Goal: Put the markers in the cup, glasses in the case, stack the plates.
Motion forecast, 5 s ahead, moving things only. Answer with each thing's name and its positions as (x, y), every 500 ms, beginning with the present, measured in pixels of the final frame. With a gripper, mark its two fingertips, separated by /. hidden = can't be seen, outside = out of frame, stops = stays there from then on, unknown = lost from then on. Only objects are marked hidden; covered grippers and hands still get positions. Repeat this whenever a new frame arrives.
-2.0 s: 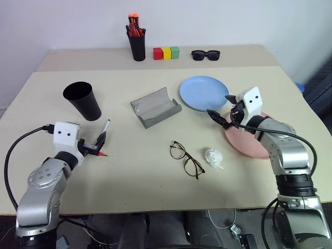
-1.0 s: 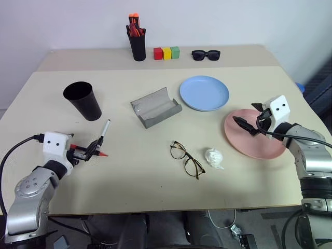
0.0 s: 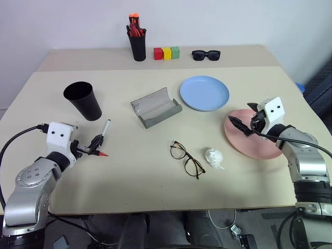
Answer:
red and black marker: (88, 150) (88, 150) (88, 150) (88, 150) (88, 150) (88, 150) (88, 150) (88, 150) (74, 160) (31, 74) (57, 63)
left gripper: (77, 128)/(102, 134) (80, 125)/(105, 130) (62, 135)/(88, 141) (61, 138)/(86, 144) (73, 133)/(97, 142) (71, 136)/(96, 141) (65, 146)/(88, 144) (66, 161)/(84, 148) (73, 164)/(78, 161) (27, 69)/(32, 68) (54, 57)/(58, 56)
right gripper: (228, 116)/(247, 104) (230, 114)/(248, 102) (251, 114)/(270, 101) (256, 116)/(274, 102) (236, 118)/(250, 102) (215, 120)/(227, 102) (194, 127)/(205, 107) (181, 132)/(189, 113) (179, 148)/(185, 125) (170, 142)/(177, 119) (154, 127)/(165, 105)

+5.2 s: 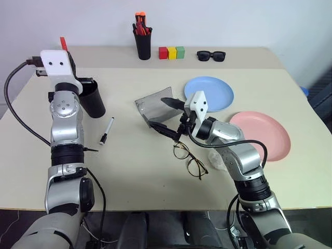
red and black marker: (67, 59) (79, 77) (91, 96) (90, 97) (91, 97) (91, 97) (91, 97) (89, 97) (86, 95) stops
white marker with black cap: (107, 131) (106, 131) (105, 132) (105, 132) (101, 132) (90, 109) (78, 81) (72, 76) (77, 104) stops
gray glasses case: (160, 107) (158, 107) (157, 107) (157, 107) (157, 107) (157, 107) (157, 107) (157, 107) (157, 107) (156, 107) (153, 109)
left gripper: (65, 52)/(69, 51) (66, 51)/(83, 52) (64, 48)/(97, 50) (82, 110)/(106, 114) (94, 128)/(103, 129) (87, 106)/(92, 106) (75, 77)/(79, 77) (84, 65)/(93, 68) (126, 78)/(147, 90) (149, 109)/(162, 120) (155, 120)/(159, 123)
right gripper: (147, 121)/(161, 99) (148, 126)/(161, 103) (150, 130)/(162, 107) (158, 131)/(169, 109) (158, 137)/(169, 115) (154, 138)/(165, 116) (150, 138)/(161, 115) (154, 135)/(165, 112) (172, 127)/(183, 105) (182, 133)/(192, 111) (192, 144)/(202, 123)

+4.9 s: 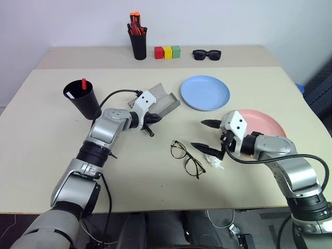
gray glasses case: (154, 105) (148, 128) (145, 129) stops
tortoiseshell eyeglasses: (187, 160) (187, 160) (187, 160) (187, 160) (189, 157) (191, 157) (189, 154) (179, 139) (170, 124) (150, 126) (147, 130)
left gripper: (158, 115)/(162, 118) (144, 139)/(146, 143) (145, 127)/(146, 144) (126, 134)/(134, 152) (120, 136)/(129, 153) (122, 142)/(131, 159) (139, 148)/(146, 168) (123, 149)/(133, 167) (108, 150)/(119, 165) (96, 150)/(109, 163) (92, 146)/(106, 159)
right gripper: (190, 143)/(201, 122) (196, 148)/(205, 127) (183, 161)/(192, 142) (184, 156)/(187, 149) (187, 152)/(189, 148) (187, 148)/(189, 143) (189, 154)/(194, 142) (180, 138)/(183, 130) (171, 122)/(173, 117) (152, 122)/(153, 119) (149, 127)/(150, 125)

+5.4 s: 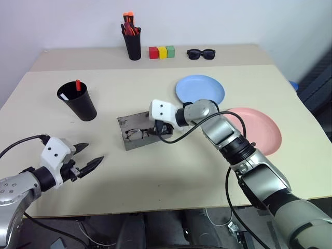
gray glasses case: (145, 129) (148, 129) (148, 131) (150, 136) (150, 136) (150, 136) (151, 136) (153, 136) (151, 136) stops
blue plate: (201, 92) (204, 93) (203, 92) (203, 92) (203, 92) (203, 92) (208, 88) (233, 81) (256, 123) (258, 131) (255, 131)
left gripper: (89, 144)/(104, 156) (113, 111)/(116, 114) (135, 111)/(137, 113) (145, 130)/(148, 133) (136, 121)/(139, 124) (117, 134)/(119, 136) (122, 131)/(124, 134) (135, 130)/(137, 133) (151, 132)/(153, 135) (133, 134)/(135, 137) (128, 134)/(130, 137)
right gripper: (146, 132)/(147, 129) (164, 131)/(169, 114) (182, 140)/(190, 127) (183, 135)/(192, 122) (182, 126)/(190, 113) (185, 108)/(194, 99) (198, 109)/(202, 102) (222, 106)/(226, 99) (244, 144)/(251, 127) (199, 140)/(207, 123) (190, 129)/(194, 122)

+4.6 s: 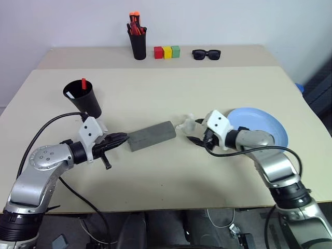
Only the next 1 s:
crumpled white tissue: (186, 124) (189, 120) (254, 117)
left gripper: (128, 134)/(130, 137) (128, 134)/(130, 137) (135, 135)/(137, 138)
right gripper: (186, 136)/(195, 121) (190, 127)/(194, 122) (257, 125)/(260, 120)

